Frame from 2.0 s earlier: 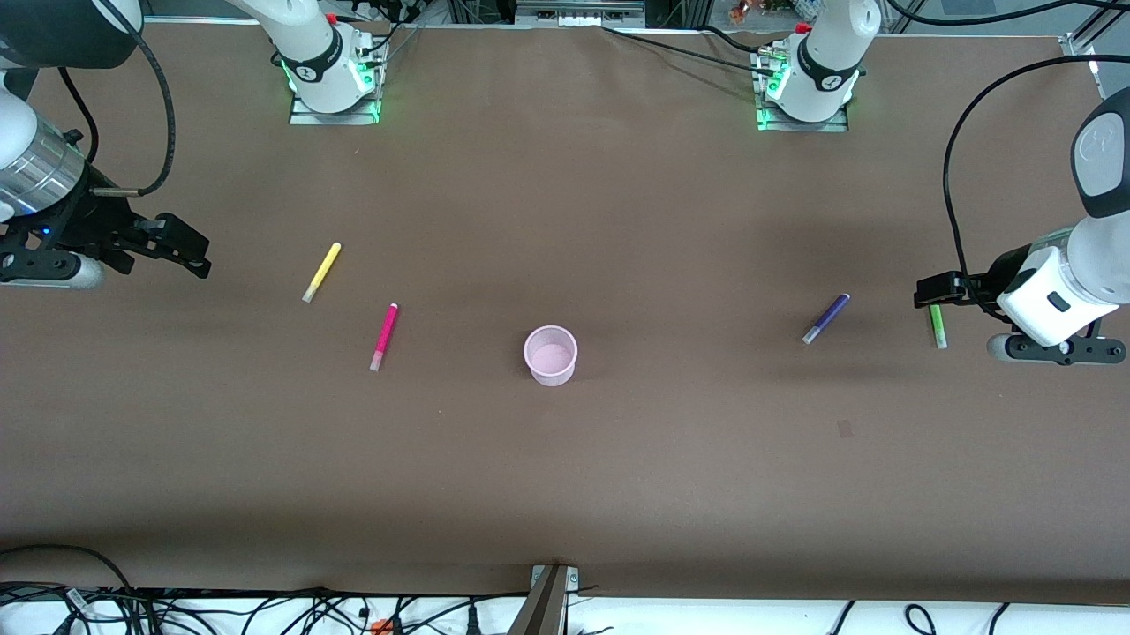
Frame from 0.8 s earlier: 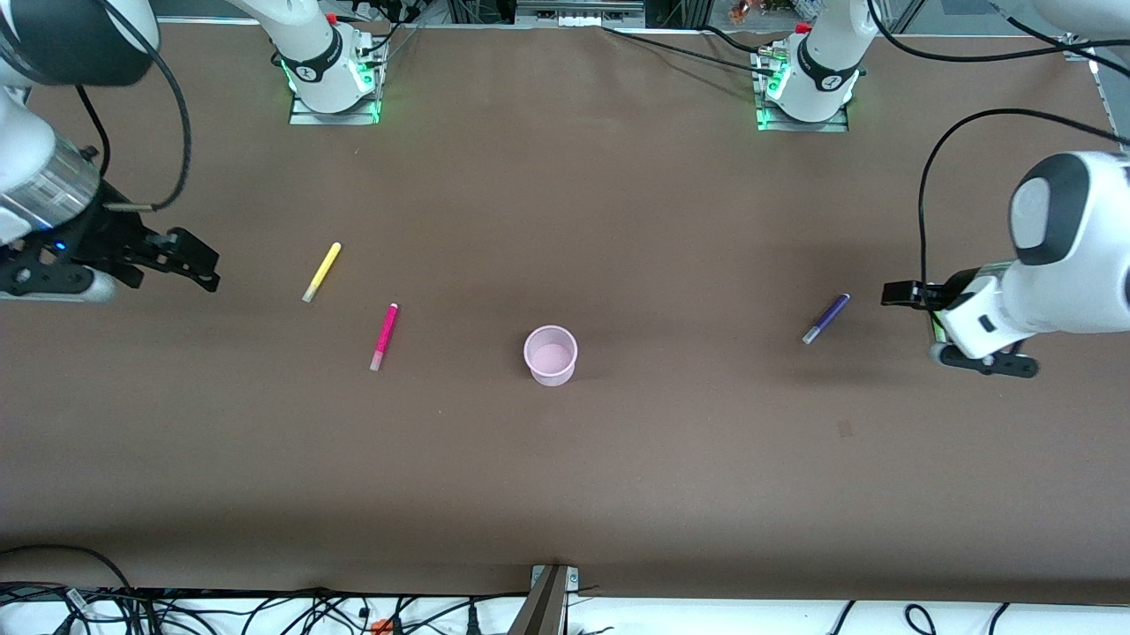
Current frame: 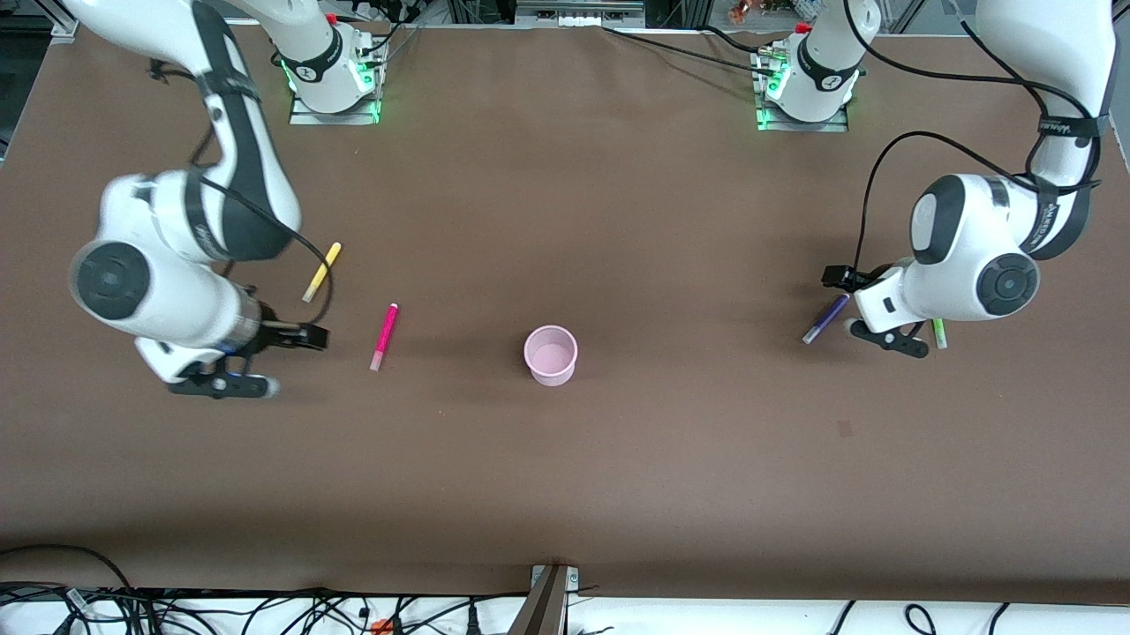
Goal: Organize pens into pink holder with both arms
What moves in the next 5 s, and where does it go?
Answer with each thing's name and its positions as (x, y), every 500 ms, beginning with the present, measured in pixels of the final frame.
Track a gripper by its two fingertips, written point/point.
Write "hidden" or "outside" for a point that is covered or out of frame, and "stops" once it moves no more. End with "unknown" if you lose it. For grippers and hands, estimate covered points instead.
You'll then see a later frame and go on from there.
pink pen: (383, 335) (383, 335) (382, 336) (381, 337) (380, 339) (433, 334) (491, 330) (541, 332) (555, 345) stops
purple pen: (826, 317) (826, 317) (826, 317) (826, 317) (826, 317) (824, 319) (822, 320) (821, 322) (810, 330) (779, 343) (711, 338)
robot's left gripper: (828, 282)/(873, 298) (842, 307)/(885, 287) (847, 325)/(870, 284) (852, 341)/(847, 296) (853, 354)/(836, 312) (842, 343)/(826, 302) (835, 335)/(822, 304) (829, 324)/(825, 316) (832, 331)/(829, 322) (799, 352)/(797, 342) (713, 346)/(714, 336)
robot's right gripper: (259, 340)/(316, 344) (342, 339)/(389, 350) (366, 327)/(404, 340) (371, 311)/(399, 322) (386, 317)/(392, 320) (413, 312)/(420, 316) (507, 303)/(511, 309) (557, 312)/(559, 321) (583, 331)/(584, 340) (574, 336)/(577, 360) (488, 346)/(507, 386)

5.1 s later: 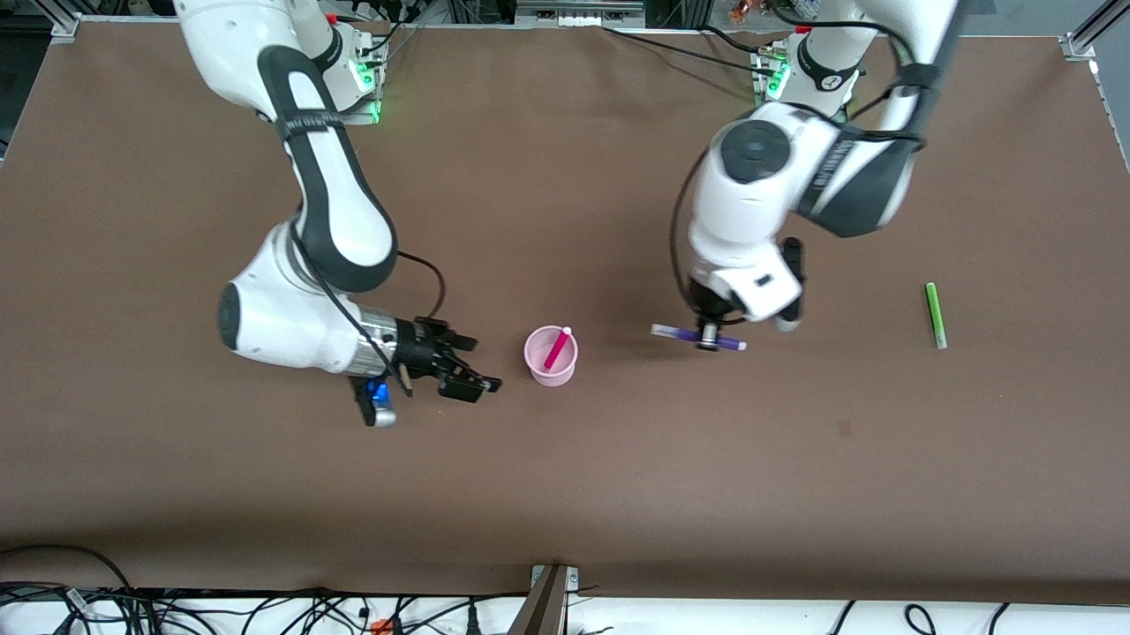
purple pen: (699, 337) (626, 355) (596, 354) (578, 350) (563, 352) (548, 362) stops
robot's left gripper: (697, 345)/(698, 336) (621, 363)/(624, 355) (592, 365)/(597, 358) (569, 351)/(575, 345) (565, 356)/(573, 348) (560, 363)/(582, 342) (594, 371)/(629, 329) (738, 350)/(780, 304) (850, 338)/(906, 310) (902, 310)/(964, 305) (897, 297)/(959, 299)
robot's right gripper: (470, 347)/(494, 383) (315, 341)/(360, 355) (196, 304)/(256, 311) (172, 273)/(236, 278) (160, 247)/(225, 247) (143, 215)/(211, 214) (117, 212)/(189, 212) (117, 215)/(190, 215) (124, 224)/(197, 221) stops

